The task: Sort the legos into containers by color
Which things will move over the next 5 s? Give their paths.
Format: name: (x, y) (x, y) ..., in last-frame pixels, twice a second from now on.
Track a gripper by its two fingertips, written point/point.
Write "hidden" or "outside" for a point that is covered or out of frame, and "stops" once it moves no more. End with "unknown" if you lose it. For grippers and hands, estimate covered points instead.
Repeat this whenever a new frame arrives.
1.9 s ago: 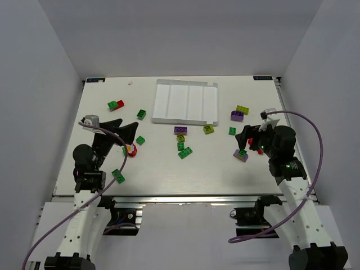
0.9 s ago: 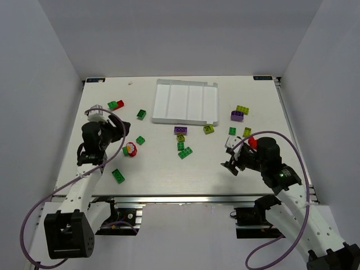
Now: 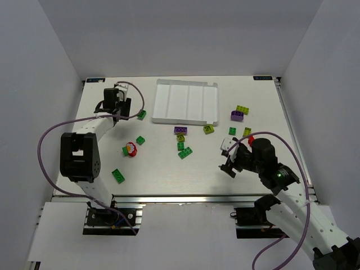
green square brick: hidden hidden hidden hidden hidden hidden (112, 105) (112, 105) hidden (144, 92) (180, 119)
red rectangular brick: hidden hidden hidden hidden hidden hidden hidden (118, 105) (123, 99) (148, 89) (186, 116)
robot's left gripper: (111, 111)/(124, 114) (113, 105)/(123, 113) (111, 98)/(120, 107) (104, 100)/(115, 108) (109, 104)/(118, 111) (108, 105)/(118, 111) (107, 103)/(117, 108) (110, 105)/(115, 107) (117, 103)/(123, 104) (149, 90)/(154, 92) (179, 120)/(182, 124)
robot's right gripper: (218, 166)/(225, 149) (217, 167)/(224, 149) (216, 168)/(223, 150) (216, 168)/(222, 150) (216, 168)/(223, 150) (216, 168)/(223, 150) (216, 168)/(223, 150) (216, 168)/(223, 149) (215, 165)/(222, 147) (201, 148)/(206, 135) (196, 141)/(199, 126)

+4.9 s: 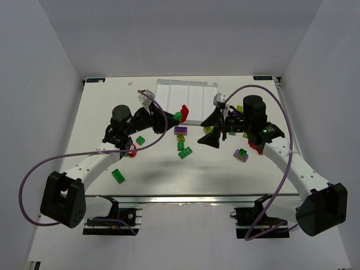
green square brick: (178, 116) (188, 131) (193, 138) (188, 133) (183, 128) (180, 125) hidden hidden (162, 106) stops
red rectangular brick: (184, 114) (195, 129) (201, 139) (201, 139) (201, 140) (202, 139) (206, 134) (208, 132) (204, 129) (193, 111) (181, 98)
robot's left gripper: (175, 116)/(178, 120) (189, 131)/(191, 137) (194, 138)/(195, 144) (193, 140)/(195, 145) (193, 139)/(194, 145) (187, 134)/(188, 140) (169, 106)/(174, 108) (158, 96)/(164, 96) (155, 96)/(165, 95) (156, 96)/(169, 96) (146, 104)/(162, 104)
robot's right gripper: (197, 140)/(200, 125) (199, 145)/(199, 130) (198, 142)/(199, 128) (198, 143)/(200, 128) (199, 141)/(200, 131) (201, 142)/(201, 136) (204, 136)/(206, 130) (206, 133)/(209, 127) (206, 133)/(209, 127) (204, 131)/(207, 126) (188, 106)/(192, 102)

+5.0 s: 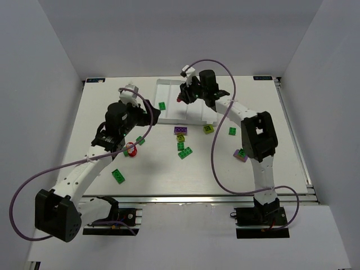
red rectangular brick: (181, 97) (181, 104) stops
robot's left gripper: (144, 109)/(159, 111) (144, 109)/(159, 110) (140, 114)/(157, 114) (143, 120)/(150, 120) (135, 111)/(145, 111) (134, 110)/(144, 112) (137, 112)/(146, 114) (138, 113)/(144, 115) (141, 95)/(147, 95) (154, 96)/(160, 97) (159, 96)/(165, 96)
robot's right gripper: (179, 97)/(183, 93) (174, 99)/(183, 92) (191, 119)/(197, 107) (203, 136)/(204, 133) (204, 137)/(205, 132) (205, 137)/(206, 132) (205, 137)/(206, 132) (205, 137)/(206, 133) (206, 135)/(206, 135) stops

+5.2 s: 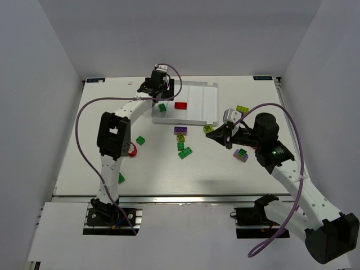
long green brick: (185, 153) (185, 153) (185, 153) (185, 153) (185, 153) (187, 154) (187, 149) (185, 139) (185, 140) (183, 137) (176, 127)
robot's left gripper: (153, 94)/(169, 96) (140, 106)/(158, 105) (134, 111)/(153, 114) (132, 112)/(151, 115) (133, 113)/(152, 116) (137, 113)/(154, 117) (160, 120)/(172, 126) (173, 127)/(180, 132) (178, 132)/(182, 136) (182, 137)/(183, 138) (179, 133)/(180, 134)
robot's right gripper: (205, 134)/(205, 134) (200, 149)/(202, 134) (193, 161)/(186, 149) (188, 155)/(183, 146) (190, 156)/(186, 147) (189, 154)/(187, 149) (192, 150)/(191, 144) (192, 146)/(193, 139) (188, 144)/(189, 137) (186, 142)/(188, 135) (187, 148)/(192, 129)

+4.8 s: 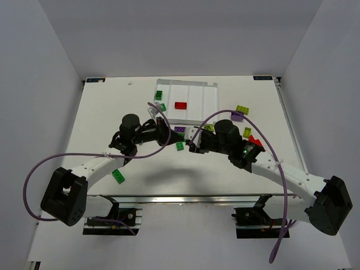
long green brick: (181, 137) (170, 115) (164, 103) (163, 100) stops
robot's left gripper: (183, 137)/(183, 138) (171, 118)/(172, 118) (165, 96)/(167, 96) (163, 94)/(165, 94) (155, 95)/(169, 97) (142, 99)/(157, 98) (136, 108)/(151, 110) (137, 111)/(152, 112) (138, 111)/(153, 113) (137, 110)/(152, 112) (135, 109)/(151, 112)
robot's right gripper: (187, 144)/(189, 134) (191, 142)/(197, 123) (199, 132)/(199, 132) (199, 132)/(199, 132) (196, 139)/(201, 126) (188, 145)/(195, 132) (176, 146)/(187, 139) (172, 151)/(183, 144) (175, 148)/(183, 142) (175, 148)/(179, 144) (168, 138)/(170, 132)

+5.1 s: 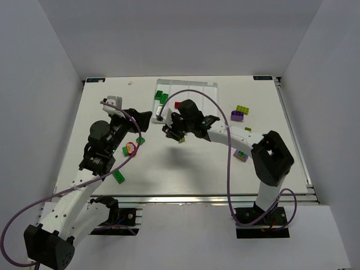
robot's left gripper: (135, 109)/(151, 112) (135, 109)/(151, 112) (137, 110)/(152, 113) (137, 111)/(153, 114) (137, 122)/(153, 121) (140, 132)/(153, 134) (134, 136)/(146, 141) (133, 136)/(144, 140) (135, 137)/(145, 140) (137, 137)/(143, 139) (140, 132)/(146, 134)
robot's right gripper: (167, 136)/(169, 130) (158, 108)/(161, 103) (161, 95)/(165, 90) (159, 98)/(165, 91) (188, 115)/(188, 114) (194, 143)/(194, 138) stops

